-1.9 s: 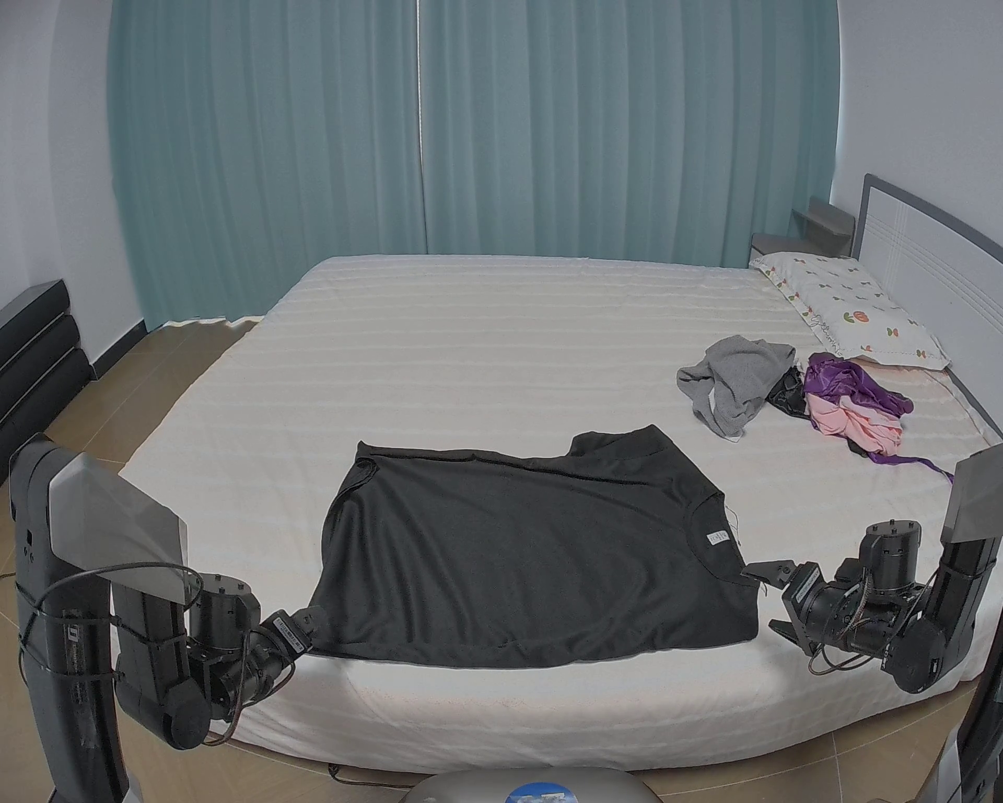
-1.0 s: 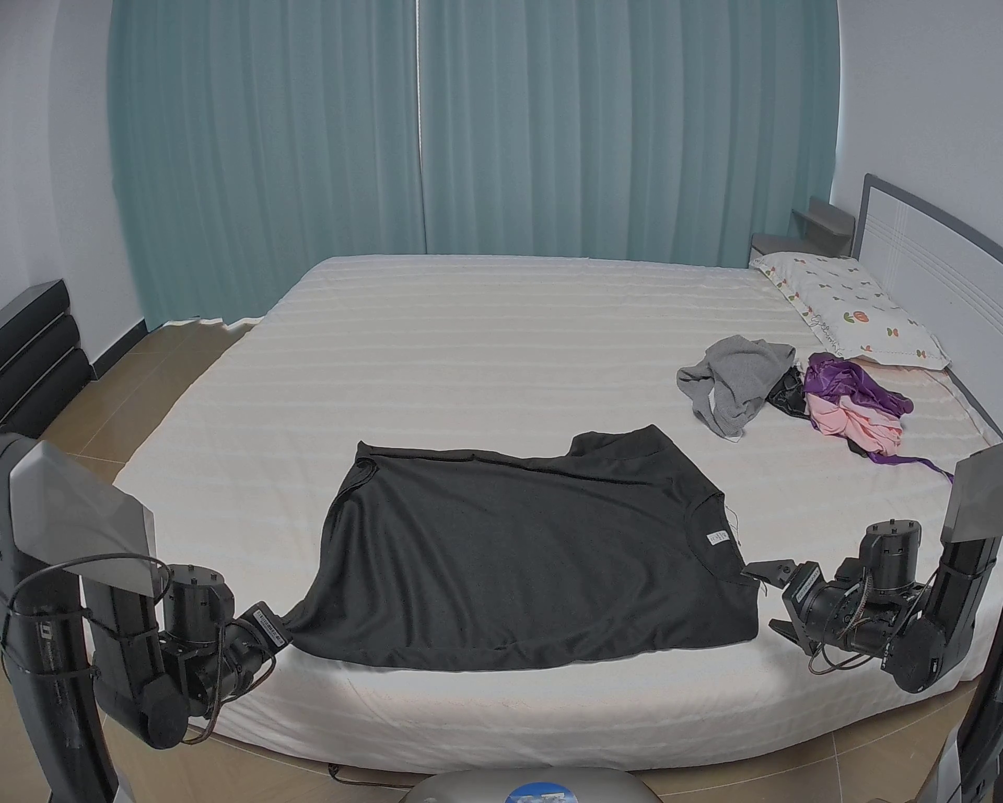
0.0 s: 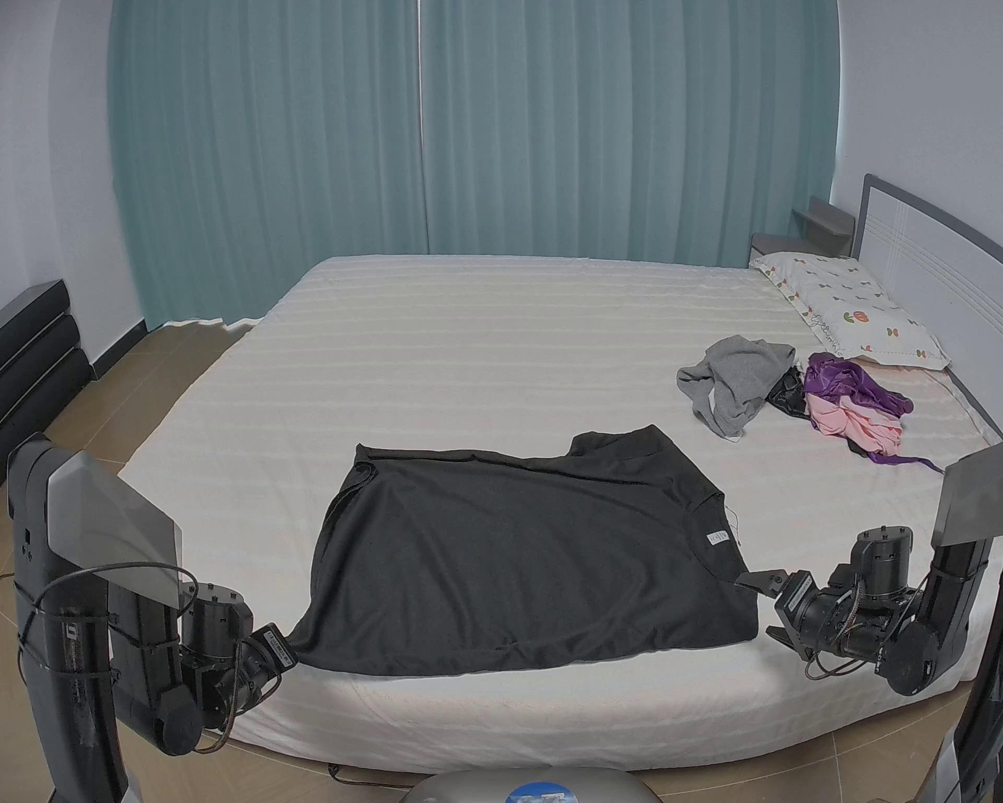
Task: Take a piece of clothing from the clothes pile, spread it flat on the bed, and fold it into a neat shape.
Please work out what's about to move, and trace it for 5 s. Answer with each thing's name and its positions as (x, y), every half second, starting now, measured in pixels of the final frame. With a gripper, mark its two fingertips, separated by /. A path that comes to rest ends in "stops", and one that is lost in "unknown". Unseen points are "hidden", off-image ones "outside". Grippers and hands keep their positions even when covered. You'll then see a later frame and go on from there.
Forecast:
black T-shirt: (530, 558) (530, 558) (530, 557) (527, 547) (521, 537) stops
robot's left gripper: (271, 643)/(274, 642) (270, 640)/(273, 638) (267, 633)/(270, 631) (261, 621)/(264, 619) (249, 602)/(252, 600) (255, 601)/(257, 599) stops
robot's right gripper: (741, 581)/(770, 629) (732, 586)/(771, 627) (725, 606)/(756, 632) (732, 560)/(734, 562) (718, 496)/(720, 499) (683, 464)/(718, 501) (661, 493)/(704, 521) (633, 528)/(681, 548) (643, 528)/(693, 545) (641, 544)/(677, 553) (680, 552)/(683, 553)

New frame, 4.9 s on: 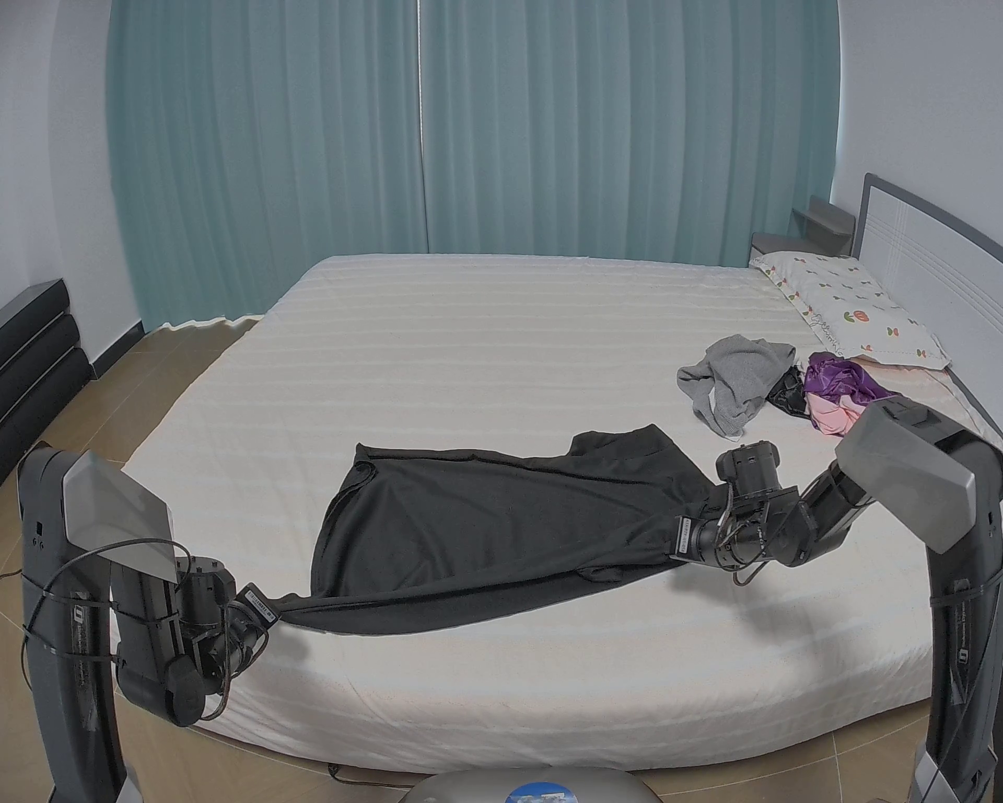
black T-shirt: (516, 529) (524, 541) (536, 564) (546, 578) (544, 588) (544, 588) (544, 590) (544, 594) stops
robot's left gripper: (257, 605)/(260, 603) (260, 608)/(263, 606) (262, 628)/(265, 627) (259, 637)/(262, 636) (266, 645)/(269, 644) (267, 650)/(271, 649) (267, 668)/(271, 667) (287, 699)/(291, 698) (272, 702)/(336, 686) (261, 663)/(321, 638) (260, 654)/(314, 624)
robot's right gripper: (669, 549)/(672, 550) (724, 592)/(727, 593) (774, 646)/(777, 647) (790, 665)/(793, 666) (749, 648)/(801, 653) (721, 638)/(772, 643) (765, 647)/(768, 648) (787, 626)/(790, 626) (750, 619)/(799, 629) (739, 550)/(781, 588) (732, 541)/(767, 588)

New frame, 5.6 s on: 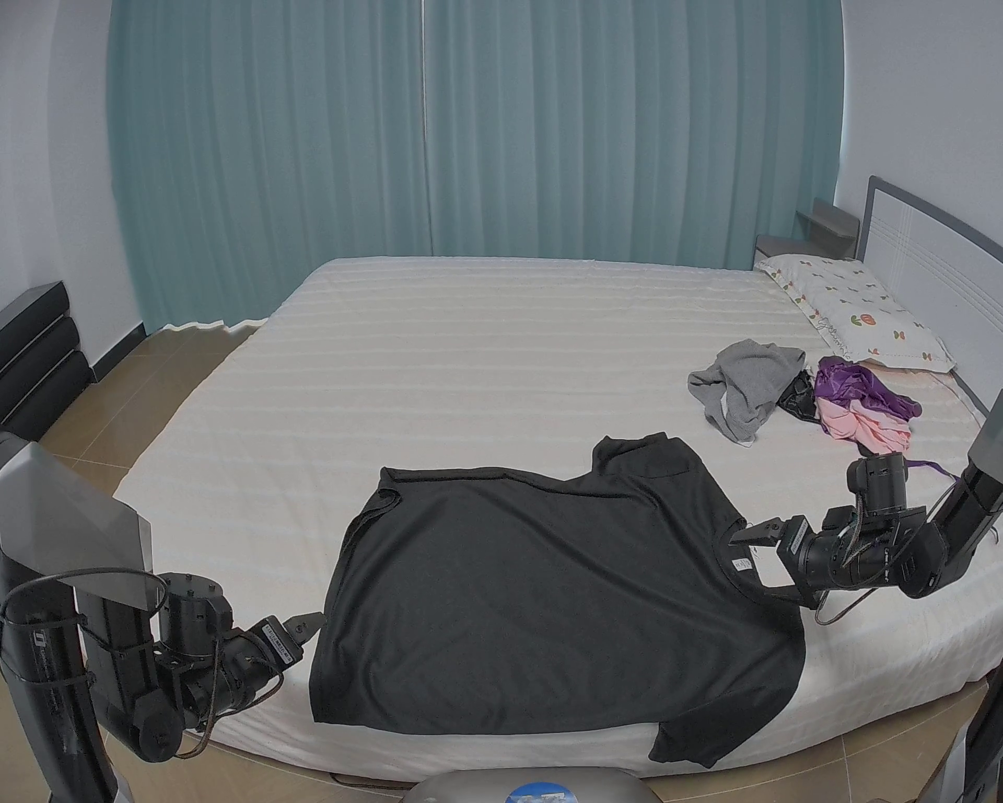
black T-shirt: (558, 605) (559, 620) (560, 634) (561, 643) (562, 645) (562, 647) (563, 648) (560, 644) (556, 641) (556, 641) (560, 623)
robot's left gripper: (267, 653)/(318, 618) (273, 648)/(325, 613) (293, 596)/(340, 556) (336, 546)/(382, 506) (360, 522)/(408, 486) (359, 525)/(408, 493) (377, 507)/(384, 503) (358, 479)/(360, 477) (344, 483)/(346, 481) (342, 485)/(345, 483) (340, 473)/(343, 471)
robot's right gripper: (734, 542)/(768, 591) (733, 544)/(767, 593) (732, 548)/(767, 596) (728, 554)/(763, 601) (726, 559)/(762, 605) (723, 562)/(760, 608) (727, 553)/(764, 598) (703, 494)/(745, 535) (685, 477)/(730, 504) (692, 490)/(704, 497) (725, 443)/(727, 444)

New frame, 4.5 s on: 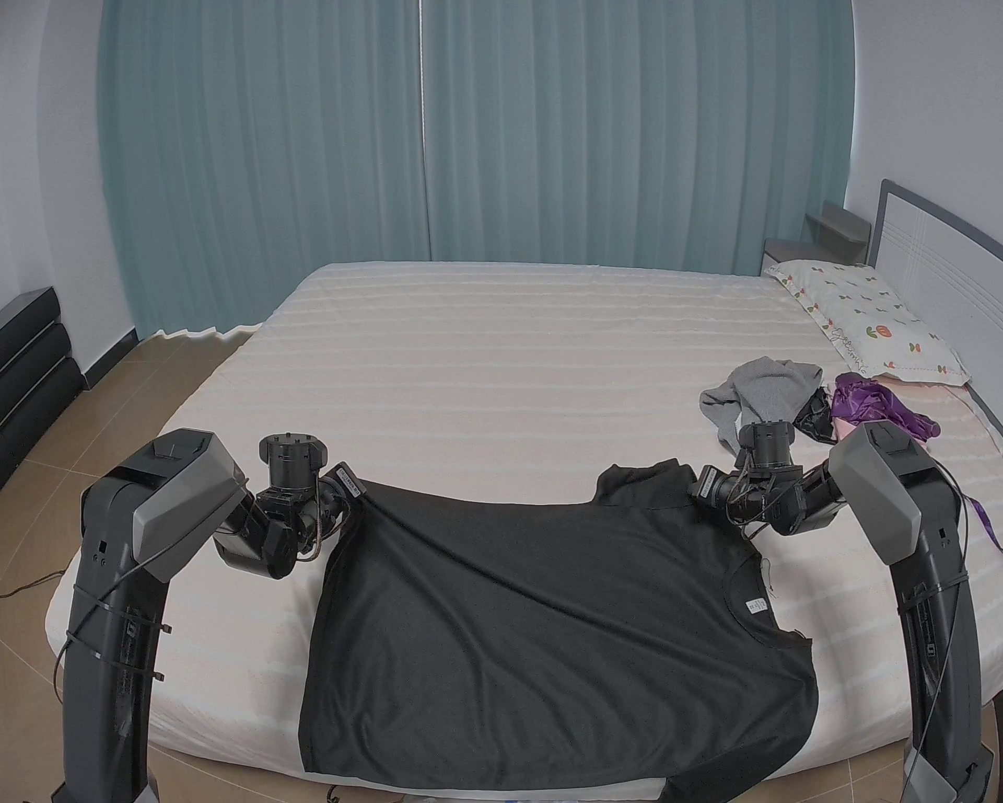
black T-shirt: (556, 641) (560, 623) (559, 586) (555, 591) (554, 606) (553, 609) (553, 609) (552, 594) (550, 578) (533, 580) (520, 583)
robot's left gripper: (342, 485)/(345, 483) (340, 473)/(343, 471) (333, 426)/(336, 424) (344, 442)/(346, 441) (350, 472)/(359, 465) (330, 492)/(374, 460) (305, 525)/(352, 488) (289, 626)/(337, 586) (292, 657)/(337, 613) (297, 660)/(342, 616) (267, 667)/(317, 632)
robot's right gripper: (692, 490)/(704, 497) (725, 443)/(727, 444) (737, 372)/(739, 374) (723, 399)/(725, 400) (711, 442)/(716, 444) (708, 436)/(748, 464) (729, 480)/(769, 516) (754, 553)/(789, 597) (755, 596)/(787, 639) (753, 602)/(786, 645) (748, 611)/(782, 652)

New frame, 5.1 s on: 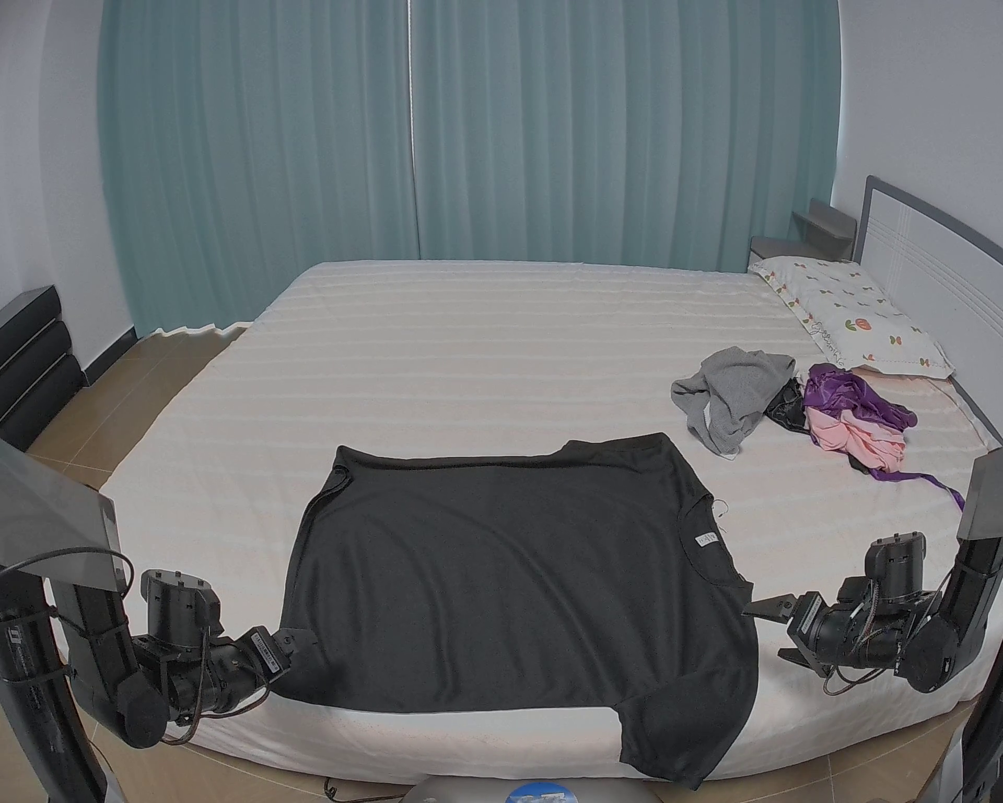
robot's left gripper: (261, 673)/(311, 638) (262, 686)/(314, 655) (274, 689)/(277, 688) (256, 682)/(259, 681) (249, 692)/(253, 691) (233, 698)/(282, 687) (259, 683)/(313, 670) (268, 681)/(319, 678) (286, 686)/(289, 685) (274, 684)/(276, 683) (273, 684)/(276, 683)
robot's right gripper: (747, 611)/(781, 652) (746, 613)/(780, 653) (746, 615)/(780, 655) (746, 615)/(780, 655) (746, 615)/(780, 655) (746, 616)/(780, 655) (746, 615)/(779, 655) (746, 613)/(779, 654) (746, 614)/(779, 654) (734, 625)/(775, 658) (715, 636)/(758, 662)

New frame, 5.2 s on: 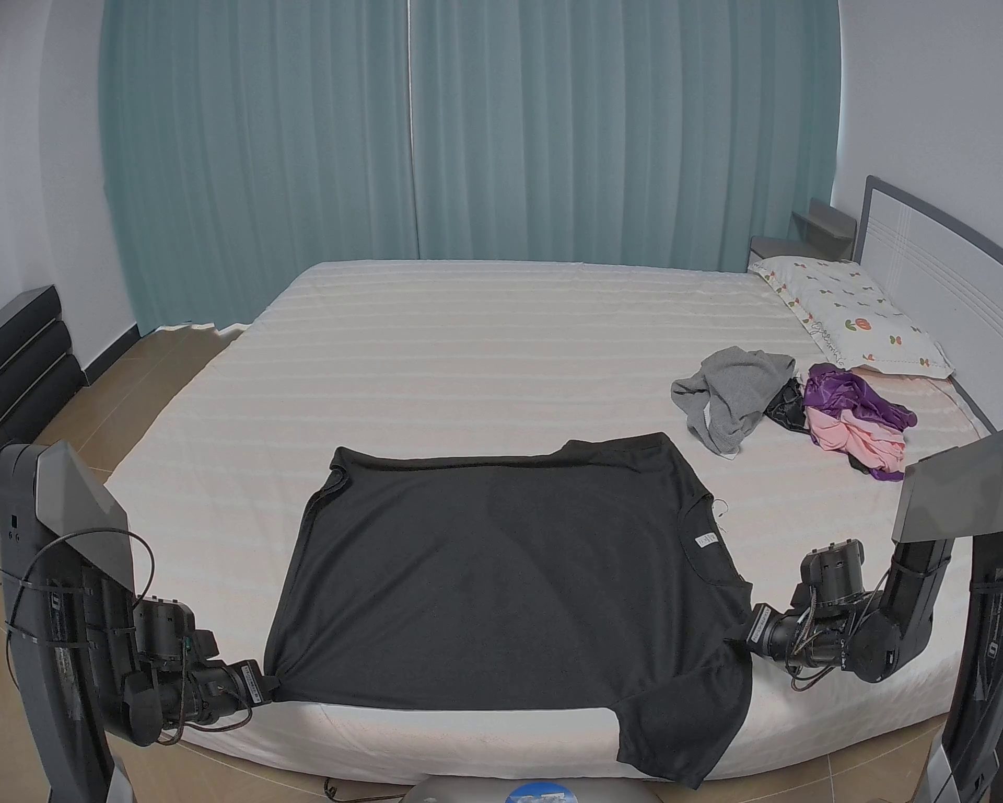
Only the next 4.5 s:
black T-shirt: (517, 583) (516, 580) (514, 577) (514, 577) (514, 577) (514, 577) (516, 579) (520, 583) (523, 599) (527, 618)
robot's left gripper: (273, 684)/(276, 683) (273, 685)/(276, 684) (273, 685)/(276, 684) (273, 685)/(276, 684) (274, 685)/(277, 684) (274, 685)/(277, 684) (273, 684)/(276, 683) (268, 672)/(270, 671) (263, 699)/(266, 698) (255, 720)/(258, 720)
robot's right gripper: (727, 635)/(743, 645) (735, 595)/(738, 597) (713, 579)/(744, 596) (714, 610)/(760, 632) (699, 658)/(748, 674) (683, 655)/(731, 671) (721, 671)/(724, 672) (747, 675)/(750, 676) (762, 704)/(764, 704) (781, 717)/(784, 718)

